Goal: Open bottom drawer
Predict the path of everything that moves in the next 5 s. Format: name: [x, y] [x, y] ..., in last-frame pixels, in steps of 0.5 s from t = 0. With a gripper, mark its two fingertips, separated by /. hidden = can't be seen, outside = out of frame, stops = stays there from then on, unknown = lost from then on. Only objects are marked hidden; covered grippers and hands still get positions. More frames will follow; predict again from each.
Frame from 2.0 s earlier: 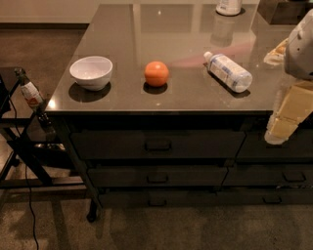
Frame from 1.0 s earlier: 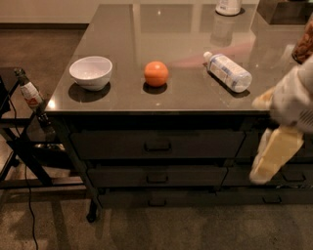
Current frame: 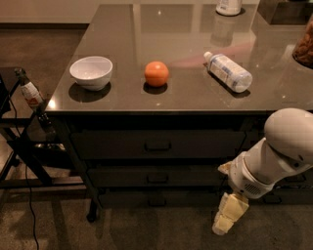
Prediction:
robot gripper with yellow fingers: [220, 169]/[219, 231] [212, 175]/[212, 236] [190, 192]/[192, 248] [179, 199]/[182, 248] [177, 203]/[179, 248] [173, 204]/[174, 248] [169, 204]/[168, 248] [169, 205]/[167, 248] [174, 201]/[170, 243] stops

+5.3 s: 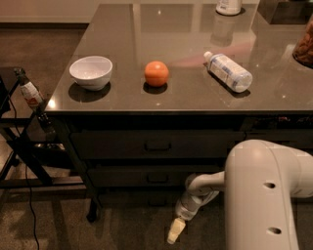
robot gripper with yellow fingers: [176, 202]/[171, 242] [178, 199]/[172, 237] [179, 196]/[174, 233] [180, 193]/[174, 228] [180, 189]/[174, 223] [180, 191]/[174, 225] [179, 192]/[174, 226] [179, 194]/[174, 228] [181, 198]/[176, 233] [183, 202]/[177, 238] [183, 199]/[178, 235]

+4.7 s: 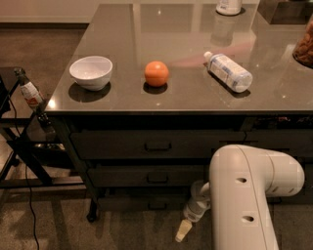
robot gripper with yellow fingers: [183, 203]/[178, 240] [183, 197]/[177, 232] [182, 191]/[177, 225] [179, 193]/[175, 227] [178, 195]/[174, 228] [178, 196]/[174, 229] [178, 197]/[174, 230] [181, 200]/[177, 233] [180, 198]/[176, 231] [179, 193]/[174, 225] [179, 188]/[173, 221]

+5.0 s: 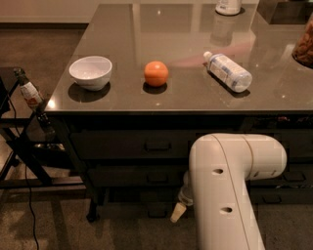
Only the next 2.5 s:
dark gray drawer with black handle: [157, 205] [157, 205] [157, 205] [157, 207] [157, 212] [157, 216]
robot gripper with yellow fingers: [179, 188]/[173, 221] [179, 195]/[174, 227] [179, 202]/[175, 234] [181, 207]/[177, 238] [187, 216]/[183, 245] [192, 223]/[188, 248]

